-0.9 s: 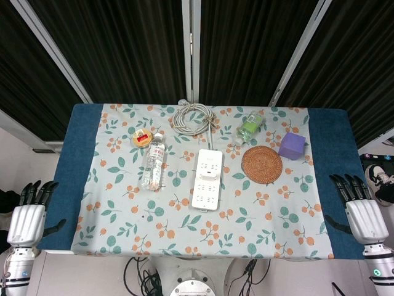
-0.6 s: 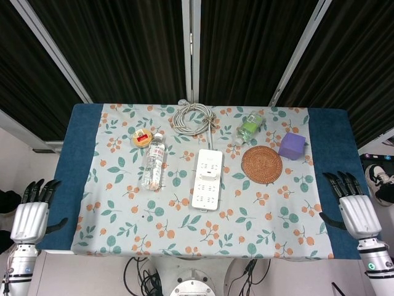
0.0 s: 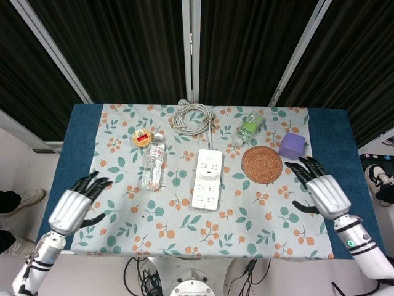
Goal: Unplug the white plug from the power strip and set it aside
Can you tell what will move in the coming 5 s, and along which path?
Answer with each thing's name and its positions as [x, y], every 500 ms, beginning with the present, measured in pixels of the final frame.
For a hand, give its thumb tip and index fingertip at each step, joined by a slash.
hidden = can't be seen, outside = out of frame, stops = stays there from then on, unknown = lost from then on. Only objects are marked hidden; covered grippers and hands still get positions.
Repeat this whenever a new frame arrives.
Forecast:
white plug adapter: [209, 176] [209, 176] [209, 176] [209, 176] [209, 176] [209, 175] [209, 174] [210, 174] [210, 172] [212, 169] [230, 167]
left robot hand: [105, 215]/[113, 182] [169, 222]/[191, 202] [190, 220]/[214, 202] [190, 220]/[213, 202] [190, 219]/[213, 202] [190, 218]/[213, 201] [191, 218]/[213, 200] [191, 217]/[213, 200] [191, 217]/[213, 199] [191, 217]/[213, 200] [188, 215]/[210, 196]
right robot hand: [292, 202]/[285, 162] [243, 185]/[223, 153] [219, 181]/[200, 157] [215, 181]/[200, 163] [211, 181]/[199, 169] [208, 181]/[200, 172] [208, 180]/[201, 171] [209, 179]/[202, 171] [209, 178]/[202, 169] [211, 175]/[204, 165] [228, 174]/[221, 163]

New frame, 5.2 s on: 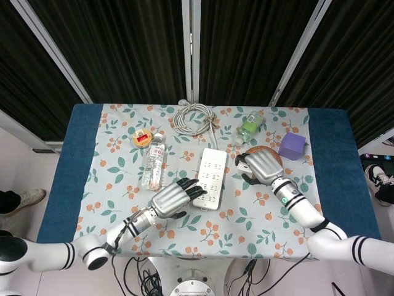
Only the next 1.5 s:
white plug adapter: [244, 167] [252, 183] [245, 183] [245, 183]
left robot hand: [186, 213]/[207, 192] [152, 193]/[165, 166] [94, 189]/[94, 158] [50, 197]/[41, 165]
right robot hand: [243, 175]/[236, 164] [259, 193]/[250, 172] [286, 194]/[280, 157] [318, 192]/[323, 154]

